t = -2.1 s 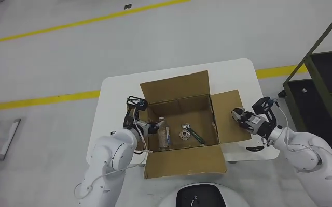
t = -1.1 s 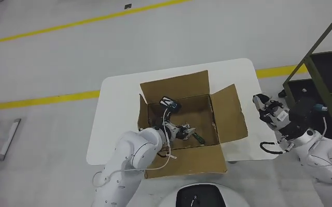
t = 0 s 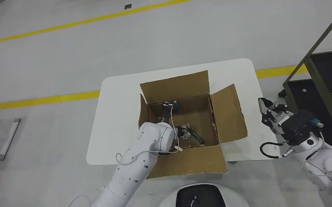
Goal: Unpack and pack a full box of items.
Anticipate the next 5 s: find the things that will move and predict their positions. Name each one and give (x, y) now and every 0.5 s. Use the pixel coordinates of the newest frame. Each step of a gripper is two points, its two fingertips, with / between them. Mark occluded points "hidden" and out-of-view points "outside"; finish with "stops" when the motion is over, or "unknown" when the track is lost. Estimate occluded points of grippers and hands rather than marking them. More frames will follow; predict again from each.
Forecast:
clear plastic bottle: (164, 134) (164, 134) (164, 134) (165, 134) (167, 134) (170, 134) (170, 132) (169, 130) (169, 130) (169, 130) (159, 123)
robot's left gripper: (160, 125)/(188, 133) (155, 129)/(182, 135) (153, 129)/(179, 134) (154, 130)/(178, 134) (159, 131)/(171, 133) (163, 129)/(175, 132) (162, 126)/(175, 129) (162, 126)/(175, 129) (162, 125)/(175, 128) (162, 125)/(175, 128) (153, 119)/(167, 121)
robot's right gripper: (258, 97)/(259, 97) (258, 97)/(259, 97) (258, 97)/(259, 97) (258, 97)/(259, 97) (258, 97)/(259, 97) (248, 110)/(274, 91) (232, 123)/(244, 111) (229, 121)/(242, 112) (223, 122)/(231, 120) (228, 118)/(228, 118) (234, 112)/(234, 112)

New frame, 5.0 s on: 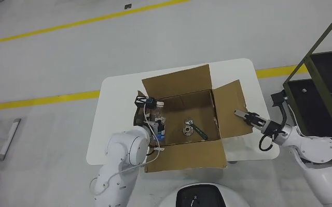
open cardboard box: (186, 120) (189, 117) (192, 114) (194, 112) (196, 111) (197, 112) stops
clear plastic bottle: (158, 122) (141, 121) (136, 119) (126, 121) (127, 128) (132, 137) (137, 145) (139, 146) stops
round metal flange: (188, 130) (191, 129) (194, 126) (196, 123) stops
green-handled adjustable wrench: (197, 129) (200, 128) (203, 125) (206, 123) stops
robot's left gripper: (151, 119)/(165, 121) (133, 116)/(147, 116) (129, 117)/(143, 115) (117, 118)/(131, 115) (112, 135)/(125, 132) (118, 138)/(131, 135) (130, 140)/(142, 141) (130, 141)/(143, 142) (124, 138)/(151, 140) stops
robot's right gripper: (234, 112)/(234, 112) (239, 111)/(239, 111) (241, 109)/(241, 109) (246, 108)/(246, 108) (247, 107)/(247, 108) (258, 106)/(262, 104) (271, 106)/(274, 100) (267, 109)/(272, 101) (261, 108)/(267, 98) (223, 110)/(224, 109) (224, 107)/(224, 107)

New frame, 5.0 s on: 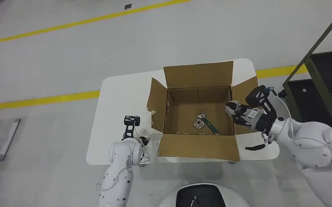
round metal flange: (199, 124) (199, 124) (199, 124) (199, 124) hidden hidden hidden hidden hidden (193, 117) (192, 107)
robot's right gripper: (224, 107)/(224, 107) (222, 102)/(222, 102) (220, 103)/(220, 103) (203, 111)/(203, 111) (204, 113)/(204, 113) (196, 121)/(198, 119) (194, 124)/(203, 117) (194, 127)/(204, 119) (196, 125)/(201, 121) (187, 115)/(190, 113) (191, 110)/(193, 109)

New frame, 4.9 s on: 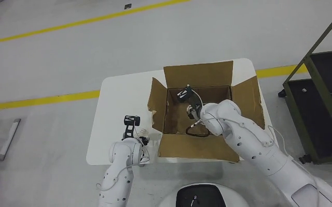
round metal flange: (192, 110) (191, 94) (234, 72) (240, 74) (254, 95) (264, 122) (254, 136) (254, 137) (254, 137) (254, 137) hidden
robot's right gripper: (191, 110)/(193, 109) (190, 95)/(193, 93) (233, 70)/(237, 69) (235, 75)/(240, 73) (275, 87)/(279, 87) (264, 121)/(267, 121) (256, 134)/(259, 134) (250, 136)/(263, 134) (285, 104)/(296, 104) (241, 85)/(241, 84) (210, 110)/(210, 110)

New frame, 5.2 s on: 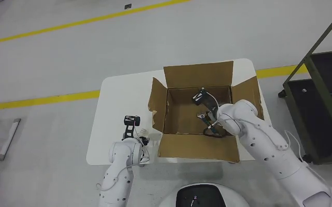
green-handled adjustable wrench: (208, 124) (208, 124) (208, 124) (208, 124) (208, 124) (207, 124) (205, 121) (200, 116) (196, 111) (211, 96) (229, 79)
robot's right gripper: (205, 114)/(212, 109) (198, 122)/(220, 104) (198, 126)/(215, 111) (201, 124)/(210, 116) (201, 124)/(209, 118) (202, 125)/(207, 121) (202, 123)/(205, 121) (201, 120)/(203, 119) (190, 110)/(192, 109) (195, 107)/(196, 106) (205, 84)/(206, 83)

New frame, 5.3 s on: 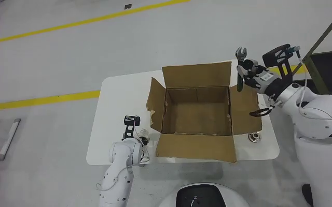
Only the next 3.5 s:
green-handled adjustable wrench: (241, 69) (265, 84) (261, 105) (262, 112) (262, 118) (261, 119) hidden hidden
robot's right gripper: (238, 67)/(240, 66) (263, 81)/(265, 81) (260, 101)/(262, 101) (260, 109)/(262, 109) (258, 116)/(260, 115) (253, 117)/(263, 116) (261, 100)/(280, 105) (265, 93)/(261, 103)

